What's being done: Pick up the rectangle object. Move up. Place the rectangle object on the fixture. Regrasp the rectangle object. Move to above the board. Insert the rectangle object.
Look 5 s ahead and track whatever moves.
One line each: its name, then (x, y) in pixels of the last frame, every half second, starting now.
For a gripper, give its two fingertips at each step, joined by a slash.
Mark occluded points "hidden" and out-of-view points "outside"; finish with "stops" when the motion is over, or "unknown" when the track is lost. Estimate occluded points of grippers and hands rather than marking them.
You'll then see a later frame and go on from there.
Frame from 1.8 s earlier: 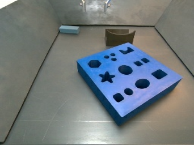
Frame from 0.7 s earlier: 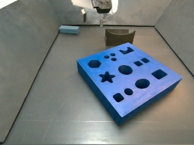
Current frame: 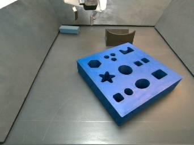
gripper: (92, 25)/(78, 20) (91, 24)/(78, 19) (89, 11)/(78, 7) (88, 11)/(79, 6) (85, 13)/(81, 7) (83, 16)/(83, 10) (75, 13)/(77, 8) (73, 15)/(77, 9) (73, 22)/(79, 16) (69, 27)/(74, 21) (65, 33)/(70, 26)

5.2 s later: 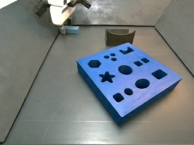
light blue rectangular block: (69, 29) (69, 29) (69, 29) (69, 30) (69, 30) (69, 29) (69, 28) (69, 23) (69, 17) (68, 11) (66, 3)
gripper: (65, 33)/(70, 26) (64, 34)/(69, 27) (66, 33)/(71, 26) (65, 35)/(70, 28) (67, 33)/(69, 30) (66, 32)/(68, 29) (66, 31)/(68, 28) (66, 26)/(69, 23) (66, 20)/(68, 18) (65, 14)/(67, 11) (63, 6)/(66, 4)

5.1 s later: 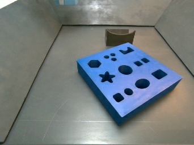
light blue rectangular block: (66, 2) hidden (69, 0) (76, 3) (85, 4) (93, 2) (100, 1) (107, 0) (112, 1) (117, 1) (120, 7)
gripper: (63, 5)/(66, 2) outside (68, 2)/outside (76, 7)/(72, 4) (86, 9)/(80, 7) (98, 4)/(90, 3) (106, 2)/(98, 2) (113, 1)/(104, 2) (118, 2)/(109, 1) (123, 2)/(114, 2) (125, 7)/(116, 7)

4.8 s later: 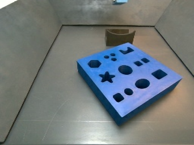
light blue rectangular block: (120, 1) (119, 15) (119, 24) (120, 28) (120, 31) stops
gripper: (125, 2)/(117, 2) (124, 17)/(116, 17) (125, 28)/(117, 28) (128, 29)/(113, 28) (132, 19)/(113, 18) (135, 6)/(115, 5) outside (140, 2)/outside (139, 2)/outside (138, 3)/outside (137, 2)/outside

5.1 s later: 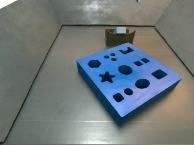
light blue rectangular block: (120, 31) (120, 31) (120, 31) (120, 31) (120, 31) (120, 31) (120, 31) (120, 31) hidden (123, 27) hidden
gripper: (137, 2)/outside (137, 1)/outside outside outside outside outside (132, 5)/(112, 4) (129, 19)/(110, 19) (127, 31)/(110, 31) (124, 33)/(116, 33) (133, 20)/(125, 20)

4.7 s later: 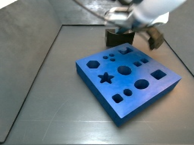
light blue rectangular block: (123, 27) hidden hidden hidden hidden hidden hidden (107, 11) (94, 21) (93, 22) (93, 23)
gripper: (128, 29)/(120, 29) (137, 14)/(129, 13) outside outside outside outside outside (109, 15)/(94, 13) (103, 21)/(88, 20) (103, 22)/(87, 21) (102, 22)/(87, 22)

